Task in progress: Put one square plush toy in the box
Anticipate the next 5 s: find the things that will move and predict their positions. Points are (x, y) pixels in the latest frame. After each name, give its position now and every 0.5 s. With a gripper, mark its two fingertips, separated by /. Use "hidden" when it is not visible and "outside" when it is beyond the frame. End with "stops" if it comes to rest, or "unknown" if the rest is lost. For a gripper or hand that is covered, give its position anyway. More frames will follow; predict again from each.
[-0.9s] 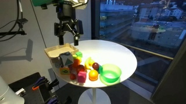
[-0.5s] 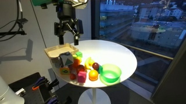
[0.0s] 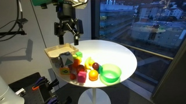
black robot gripper: (61, 44)/(76, 45) (62, 44)/(76, 45) (61, 40)/(75, 41) (60, 41)/(72, 42) (58, 44)/(67, 47) (58, 46)/(67, 49) (58, 47)/(67, 49) (59, 50)/(68, 53) (60, 53)/(68, 56) (61, 57)/(69, 59) (63, 57)/(67, 58)

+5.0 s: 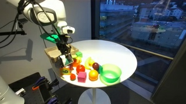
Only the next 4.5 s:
black and white patterned plush cube: (66, 60) (63, 56) (60, 52) (58, 48) (58, 50) (57, 51) stops
black robot gripper: (63, 57)/(67, 58) (61, 53)/(64, 54) (58, 49)/(61, 50) (55, 46)/(59, 47) (54, 45)/(60, 47) (53, 45)/(60, 47) (54, 44)/(62, 47) (57, 44)/(65, 47) (60, 43)/(68, 46) (60, 41)/(68, 44)

